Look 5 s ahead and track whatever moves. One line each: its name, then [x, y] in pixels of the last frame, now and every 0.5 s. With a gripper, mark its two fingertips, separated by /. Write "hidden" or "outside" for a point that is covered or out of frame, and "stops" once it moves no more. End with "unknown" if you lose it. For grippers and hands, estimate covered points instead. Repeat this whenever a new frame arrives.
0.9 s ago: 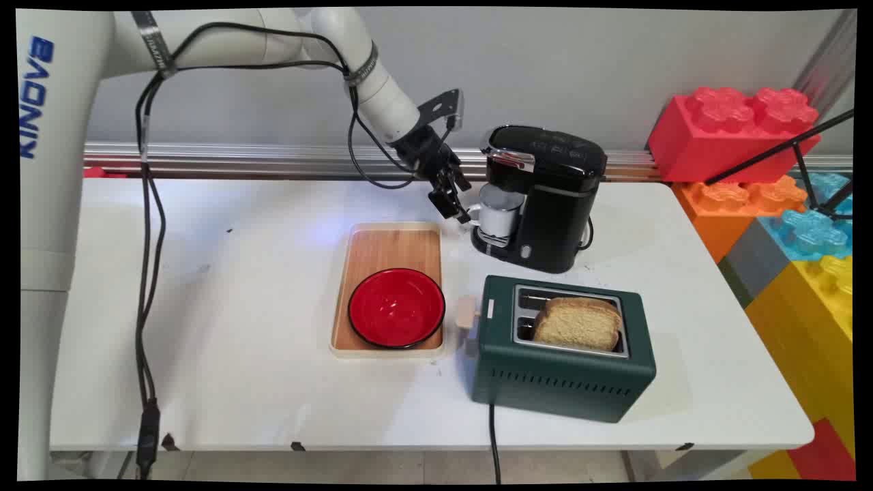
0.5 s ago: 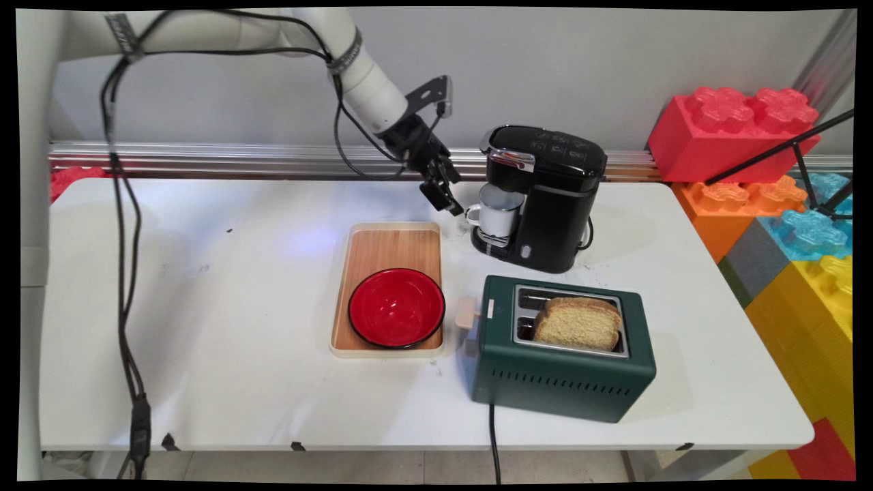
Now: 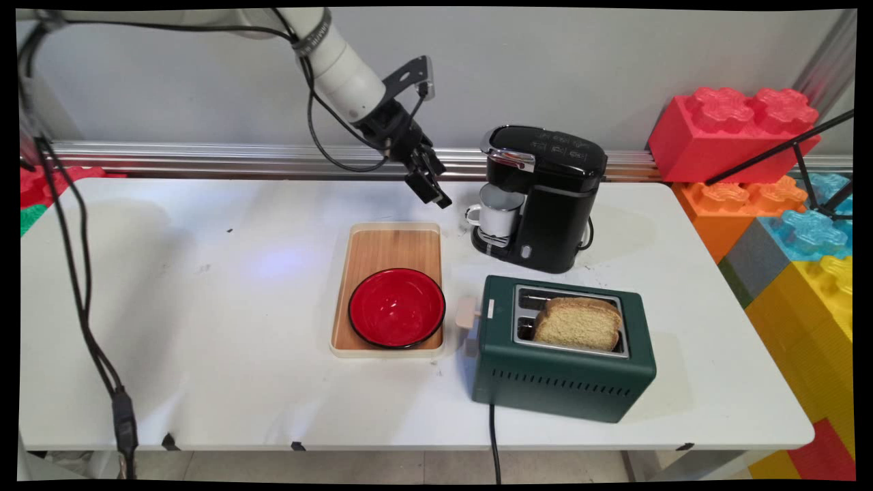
black robot gripper: [446, 203]/[441, 169] [441, 197]/[433, 161] [442, 223]/[436, 181] [442, 251]/[441, 203] [445, 274]/[446, 226] [456, 263]/[458, 251] [458, 258]/[461, 251] [463, 266]/[465, 259] [464, 280]/[467, 273] [465, 289]/[468, 282] [467, 297]/[469, 291]

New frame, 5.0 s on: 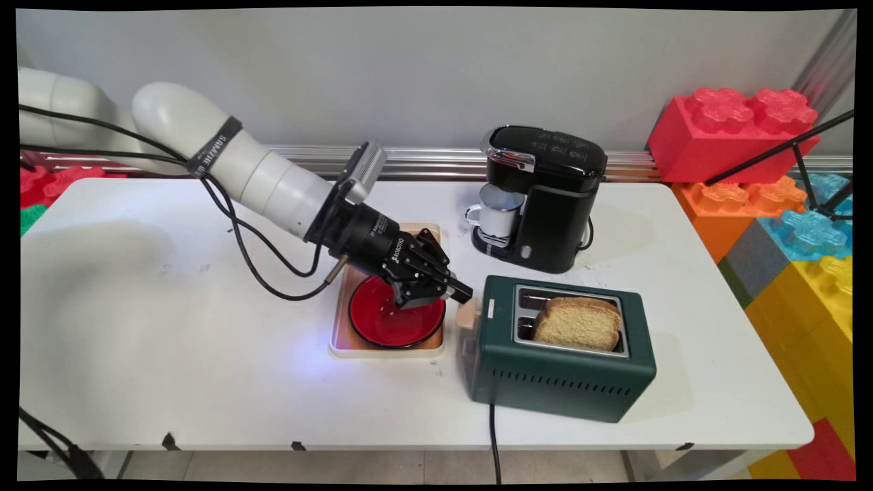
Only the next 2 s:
slice of bread: [577, 326] [577, 326] [576, 333] [574, 339] [574, 345]
beige toaster lever: [467, 312] [467, 312] [465, 321] [465, 328] [464, 334]
black robot gripper: [467, 297]/[469, 291] [469, 304]/[472, 297] [471, 312]/[473, 306] [472, 321]/[475, 314] [471, 327]/[473, 321]

